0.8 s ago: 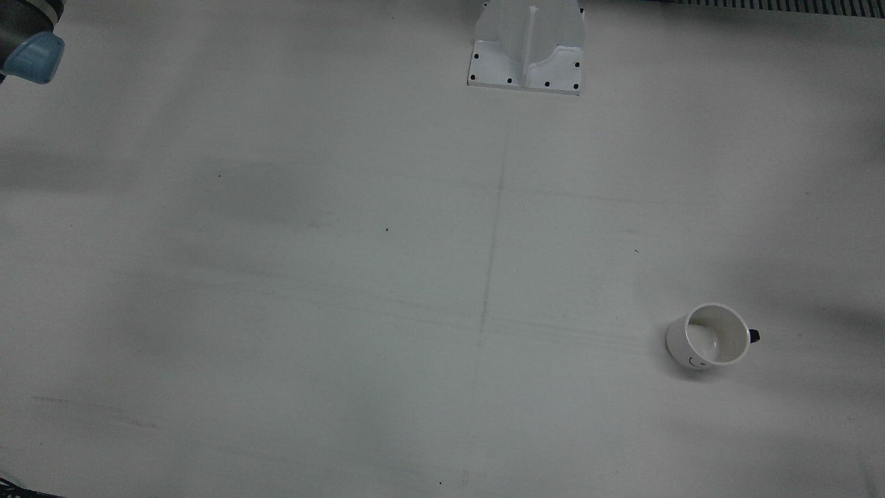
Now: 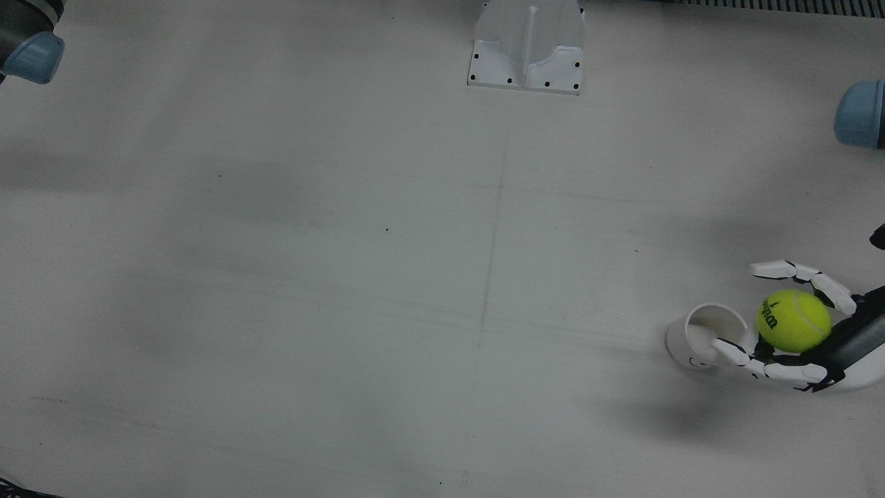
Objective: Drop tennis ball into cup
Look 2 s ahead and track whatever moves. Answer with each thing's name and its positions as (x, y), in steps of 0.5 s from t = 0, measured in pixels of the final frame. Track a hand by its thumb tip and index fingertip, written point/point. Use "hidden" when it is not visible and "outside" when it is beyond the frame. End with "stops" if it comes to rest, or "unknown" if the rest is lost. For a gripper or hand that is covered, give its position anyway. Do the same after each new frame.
yellow tennis ball: (794, 321) (761, 328) (727, 336) (708, 340) (708, 340)
five-fingered robot hand: (752, 270)/(715, 342) (757, 269)/(707, 364) (762, 269)/(699, 387) (765, 268)/(694, 400) outside

